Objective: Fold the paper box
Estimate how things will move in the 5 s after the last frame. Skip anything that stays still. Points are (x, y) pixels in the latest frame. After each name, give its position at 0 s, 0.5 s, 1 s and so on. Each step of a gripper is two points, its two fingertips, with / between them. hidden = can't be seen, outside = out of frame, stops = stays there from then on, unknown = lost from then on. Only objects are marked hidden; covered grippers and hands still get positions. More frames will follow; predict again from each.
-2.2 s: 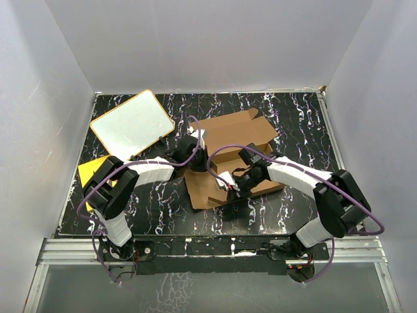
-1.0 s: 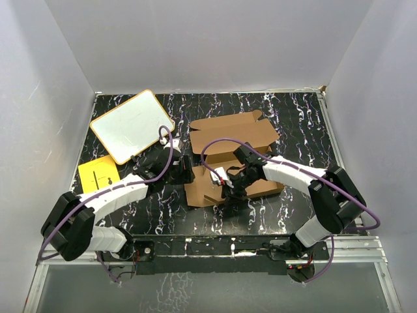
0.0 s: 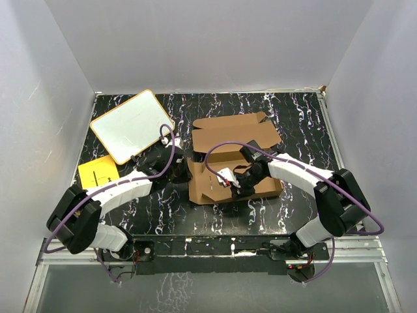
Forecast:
robot's left gripper: (191, 176)/(192, 176) (198, 168)/(199, 168) (209, 166)/(213, 165) (202, 170)/(210, 166) (206, 167)/(212, 162) (205, 172)/(208, 169) (204, 173)/(211, 169) (203, 172)/(212, 169) (203, 174)/(205, 174) (199, 174)/(200, 174) (191, 173)/(195, 173)
robot's right gripper: (233, 200)/(232, 198) (229, 198)/(229, 197) (227, 196)/(227, 195) (226, 195)/(226, 194) (226, 194)/(226, 193) (226, 194)/(226, 193) (226, 194)/(225, 193) (226, 194)/(225, 193) (225, 194)/(225, 192) (225, 198)/(223, 190) (231, 197)/(227, 185)

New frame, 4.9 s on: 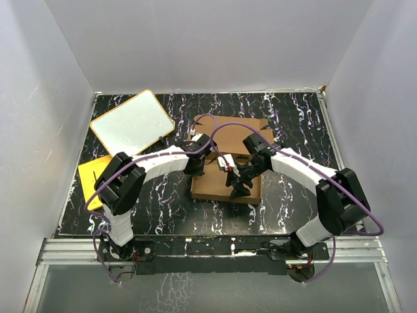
robot's left gripper: (191, 173)/(195, 173) (191, 172)/(192, 173) (188, 170)/(194, 171) (190, 166)/(192, 166) (189, 165)/(194, 166) (187, 164)/(199, 166) (184, 170)/(195, 172) (171, 155)/(187, 154) (157, 159)/(176, 154) (160, 168)/(173, 154) (163, 174)/(173, 159)

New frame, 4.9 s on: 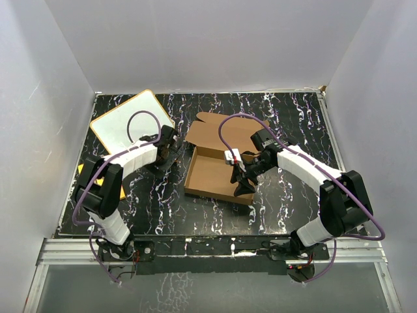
small yellow cylinder: hidden hidden hidden (168, 148) (167, 154) (166, 160) (169, 161) (178, 156) (187, 152) (196, 154) (201, 158)
robot's left gripper: (163, 174)/(174, 159) (164, 165)/(174, 150) (158, 156)/(168, 141) (159, 155)/(169, 140) (160, 154)/(167, 144) (162, 158)/(167, 154) (160, 161)/(165, 157) (168, 149)/(173, 147) (184, 148)/(189, 147) (197, 154)/(203, 155) (198, 159)/(204, 160)

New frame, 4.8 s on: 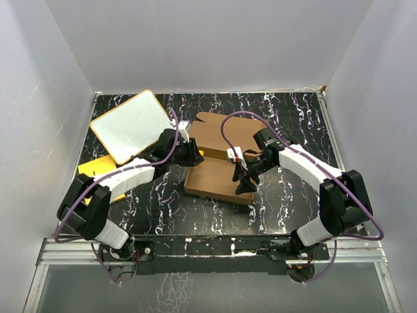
small yellow cylinder: (199, 157) (204, 158) (216, 164) (228, 170) hidden hidden (250, 179) stops
robot's left gripper: (198, 158)/(203, 159) (201, 160)/(207, 160) (203, 160)/(213, 160) (196, 146)/(210, 148) (175, 135)/(194, 134) (182, 133)/(197, 127) (187, 130)/(201, 123) (182, 130)/(197, 124) (187, 130)/(196, 125) (190, 137)/(191, 137) (181, 137)/(182, 137)
robot's right gripper: (235, 193)/(233, 181) (235, 193)/(233, 182) (236, 192)/(235, 181) (237, 191)/(236, 180) (237, 190)/(236, 179) (237, 188)/(236, 176) (238, 179)/(239, 168) (239, 177)/(240, 166) (241, 172)/(244, 162) (244, 168)/(247, 159) (247, 163)/(250, 155)

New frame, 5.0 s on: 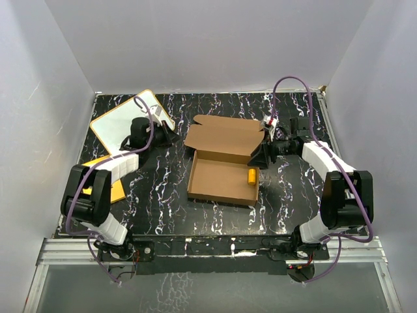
brown cardboard box: (226, 160) (226, 160) (226, 160) (226, 161) (222, 161) (218, 162) (214, 162) (216, 160) (218, 157) (219, 149) (221, 140)
small yellow cylinder: (251, 177) (251, 177) (251, 177) (251, 177) (245, 182) (238, 188) (232, 192) (238, 189) (244, 185) (245, 174) (245, 162)
robot's left gripper: (181, 137)/(181, 137) (174, 139)/(183, 137) (183, 138)/(194, 133) (193, 135)/(194, 134) (186, 138)/(187, 138) (177, 141)/(178, 141) (177, 139)/(178, 139) (177, 139)/(179, 140) (175, 123)/(185, 123) (181, 129)/(181, 129) (183, 118)/(184, 118)
robot's right gripper: (247, 163)/(251, 155) (258, 150)/(263, 145) (264, 145)/(270, 142) (264, 145)/(269, 143) (263, 146)/(268, 144) (261, 148)/(266, 147) (255, 147)/(259, 147) (255, 139)/(256, 139) (257, 133)/(257, 133) (256, 131)/(256, 131) (253, 115)/(254, 114)

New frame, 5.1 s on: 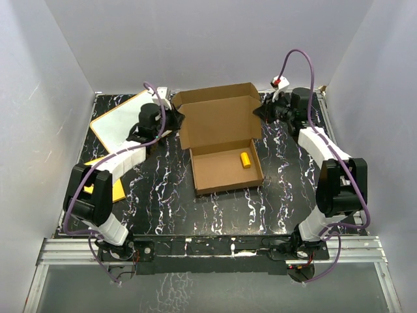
brown cardboard box: (222, 138) (218, 126) (218, 127) (218, 131) (219, 135) (219, 139) (220, 142) (220, 146) (219, 150) (217, 153) (216, 154)
small yellow cylinder: (245, 160) (231, 147) (221, 146) (220, 149) (223, 151) (225, 151) (226, 151) (225, 146) (225, 142) stops
robot's left gripper: (184, 116)/(185, 116) (181, 102)/(182, 102) (182, 103)/(183, 103) (184, 110)/(185, 110) (184, 116)/(185, 116) (185, 120)/(186, 120) (185, 124)/(186, 124) (185, 133)/(186, 133) (184, 138)/(188, 138) (174, 145)/(193, 146) (178, 124)/(198, 128)
robot's right gripper: (253, 111)/(254, 110) (247, 100)/(248, 99) (244, 101)/(246, 101) (248, 108)/(249, 108) (247, 113)/(249, 113) (247, 117)/(250, 117) (247, 121)/(250, 121) (246, 130)/(249, 129) (246, 135)/(249, 135) (245, 140)/(248, 139) (245, 141)/(248, 140)

